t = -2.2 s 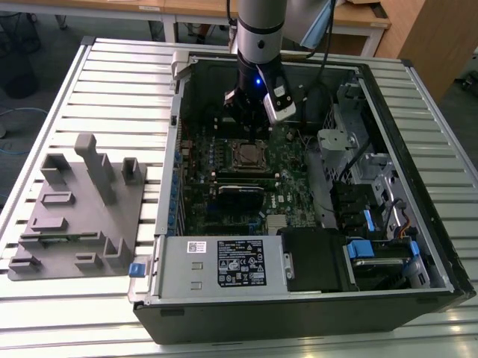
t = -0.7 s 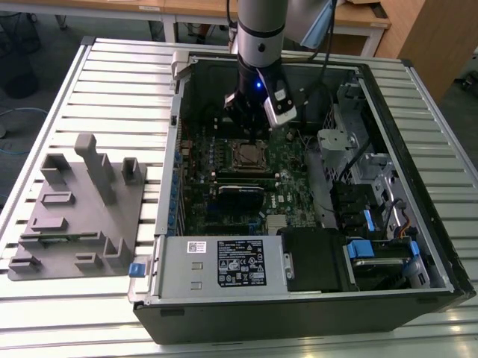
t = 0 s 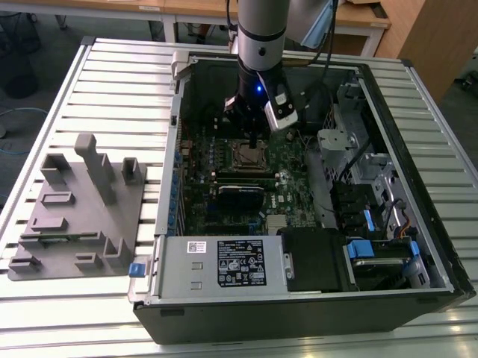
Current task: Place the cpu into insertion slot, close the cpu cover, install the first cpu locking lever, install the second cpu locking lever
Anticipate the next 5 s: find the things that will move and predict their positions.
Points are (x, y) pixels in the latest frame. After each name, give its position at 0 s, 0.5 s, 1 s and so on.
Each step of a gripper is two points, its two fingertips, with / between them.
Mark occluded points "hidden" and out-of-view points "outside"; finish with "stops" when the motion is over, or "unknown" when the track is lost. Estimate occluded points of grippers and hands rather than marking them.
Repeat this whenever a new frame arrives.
gripper: (242, 147)/(242, 147) (242, 147)/(242, 147) (242, 148)/(242, 148) (242, 148)/(242, 148) (241, 148)/(241, 148) (241, 150)/(241, 150) (240, 152)/(240, 152) (237, 153)/(237, 153) (235, 154)/(235, 154) (232, 155)/(232, 155) (230, 156)/(230, 156)

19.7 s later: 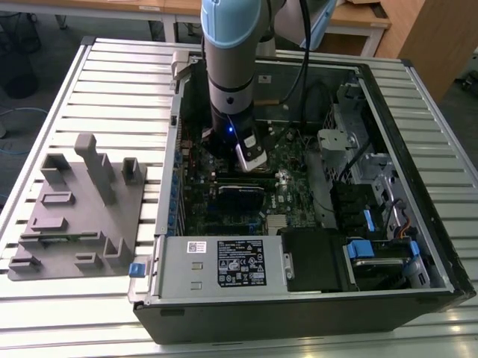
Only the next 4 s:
gripper: (220, 167)/(220, 167) (220, 168)/(220, 168) (220, 168)/(220, 168) (220, 164)/(220, 164) (220, 159)/(220, 159) (224, 158)/(224, 158) (233, 158)/(233, 158) (238, 156)/(238, 156) (239, 151)/(239, 151)

